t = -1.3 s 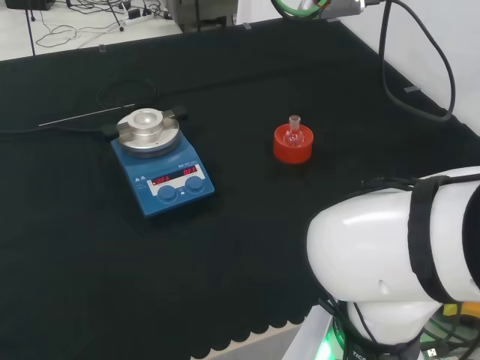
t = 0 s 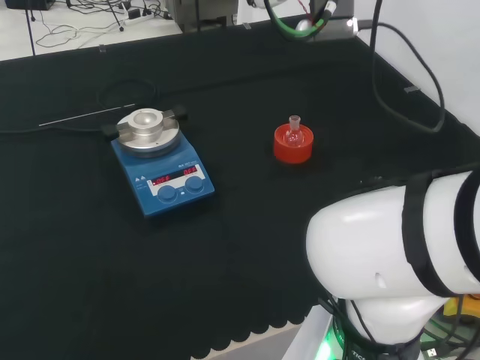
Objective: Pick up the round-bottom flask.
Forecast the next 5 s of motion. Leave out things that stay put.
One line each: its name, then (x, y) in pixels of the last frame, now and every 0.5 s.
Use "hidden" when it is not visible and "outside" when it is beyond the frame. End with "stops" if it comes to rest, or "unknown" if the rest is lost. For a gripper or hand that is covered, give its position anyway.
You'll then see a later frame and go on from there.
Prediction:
robot's hand: outside (269, 8) (280, 35) (286, 75) (291, 82) (296, 101) (298, 114) (296, 118) (295, 124) stops

